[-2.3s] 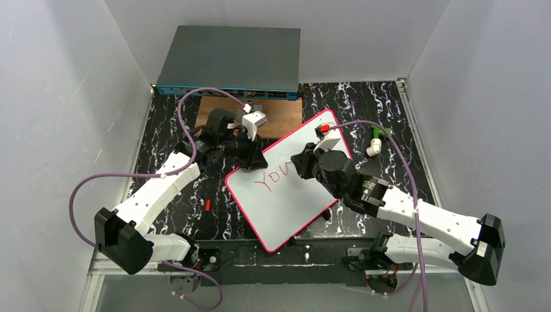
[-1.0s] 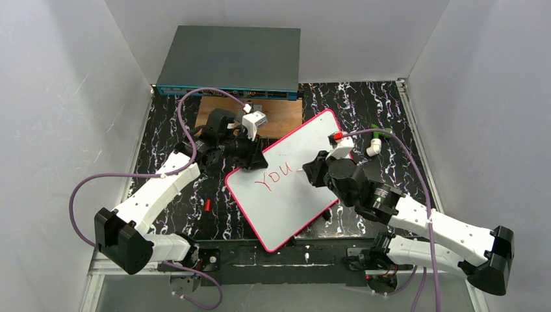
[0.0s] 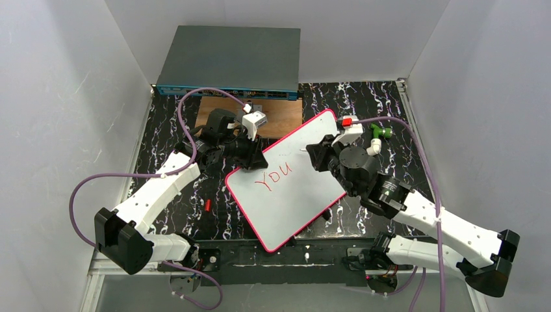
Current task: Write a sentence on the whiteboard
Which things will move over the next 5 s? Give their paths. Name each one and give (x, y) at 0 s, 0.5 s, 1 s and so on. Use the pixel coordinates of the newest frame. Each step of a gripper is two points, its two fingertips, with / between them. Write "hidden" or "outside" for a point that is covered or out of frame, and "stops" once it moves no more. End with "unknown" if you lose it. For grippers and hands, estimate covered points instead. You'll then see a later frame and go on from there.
white marker with red tip: (312, 151) (304, 150) (301, 150) (300, 150) (301, 151) (304, 149) (315, 151) (311, 153) (306, 154) stops
robot's right gripper: (309, 145)/(311, 145) (300, 144)/(302, 144) (298, 144)/(300, 144) (299, 143)/(301, 143) (297, 144)/(299, 144) (298, 147)/(300, 147) (306, 139)/(308, 139) (314, 148)/(316, 148) (306, 150)/(308, 150) (303, 148)/(305, 148) (302, 148)/(304, 148)

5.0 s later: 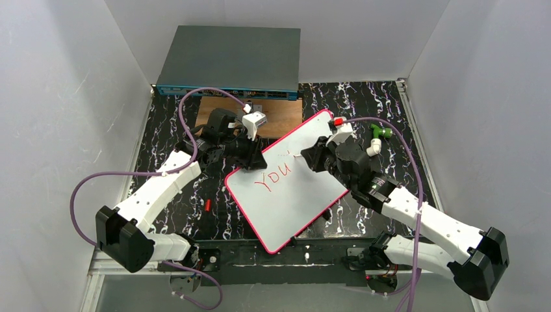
white marker with red tip: (306, 154) (312, 160) (310, 152) (310, 148) (316, 151) (318, 155) (316, 155) (315, 153) (315, 149) stops
robot's right gripper: (303, 150)/(305, 150) (308, 157)/(310, 157) (308, 147)/(309, 147) (307, 142)/(308, 142) (317, 142)/(319, 141) (315, 151)/(316, 151) (313, 149)/(315, 149) (313, 148)/(314, 148) (316, 142)/(318, 142) (312, 140)/(313, 140) (313, 148)/(315, 148)

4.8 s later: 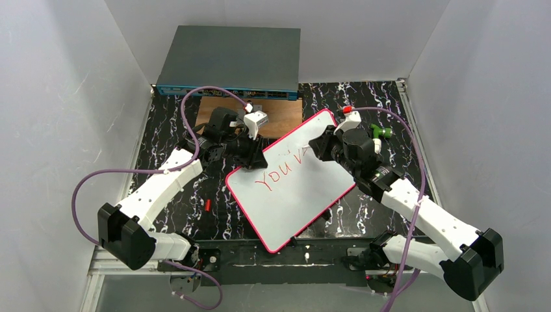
white marker with red tip: (314, 145) (317, 153) (324, 152) (328, 153) (327, 163) (316, 175) (300, 187) (284, 199) (282, 201) (284, 202) (289, 200)
robot's right gripper: (311, 141)/(312, 141) (314, 150)/(316, 150) (323, 148)/(325, 148) (324, 147)/(326, 147) (326, 160)/(327, 160) (310, 179)/(311, 179) (292, 190)/(293, 189) (275, 197)/(276, 196) (278, 197)/(279, 196) (281, 198)/(282, 197) (286, 194)/(287, 192)

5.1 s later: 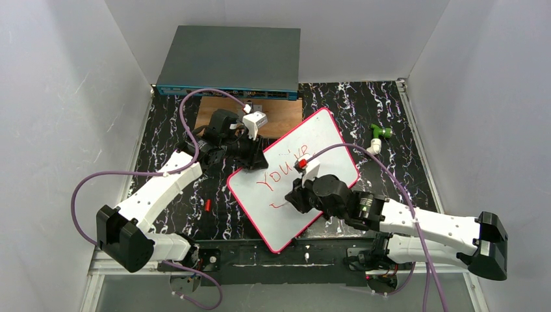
robot's right gripper: (286, 195)/(288, 193) (280, 188)/(281, 187) (276, 189)/(277, 188) (274, 192)/(275, 191) (277, 188)/(278, 187) (283, 185)/(284, 184) (284, 188)/(285, 187) (283, 190)/(284, 189) stops

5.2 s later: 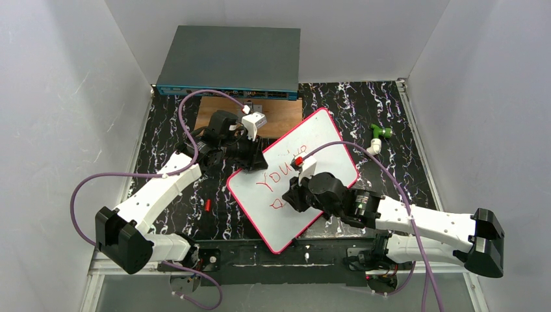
robot's right gripper: (283, 194)/(285, 193) (283, 196)/(285, 195) (283, 199)/(284, 198) (281, 204)/(282, 203) (280, 206)/(281, 205) (276, 206)/(277, 204) (281, 203)/(282, 201) (286, 188)/(287, 187) (286, 185)/(287, 184) (284, 188)/(285, 187) (288, 192)/(290, 191)

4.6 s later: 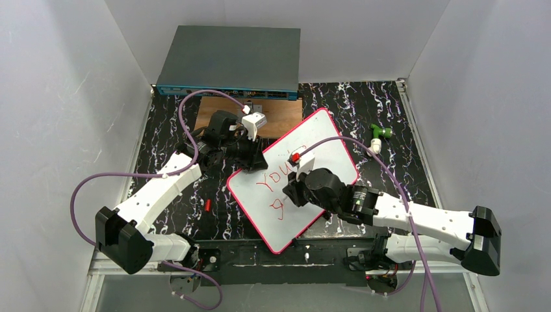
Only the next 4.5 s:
white marker with red tip: (290, 192) (293, 197) (297, 193) (294, 189) (293, 188) (293, 188) (302, 184) stops
robot's right gripper: (284, 188)/(285, 187) (288, 192)/(290, 191) (293, 186)/(295, 186) (288, 183)/(289, 182) (282, 186)/(283, 185) (288, 181)/(290, 180) (302, 177)/(303, 176) (300, 180)/(302, 180) (298, 180)/(299, 180) (304, 175)/(305, 175)

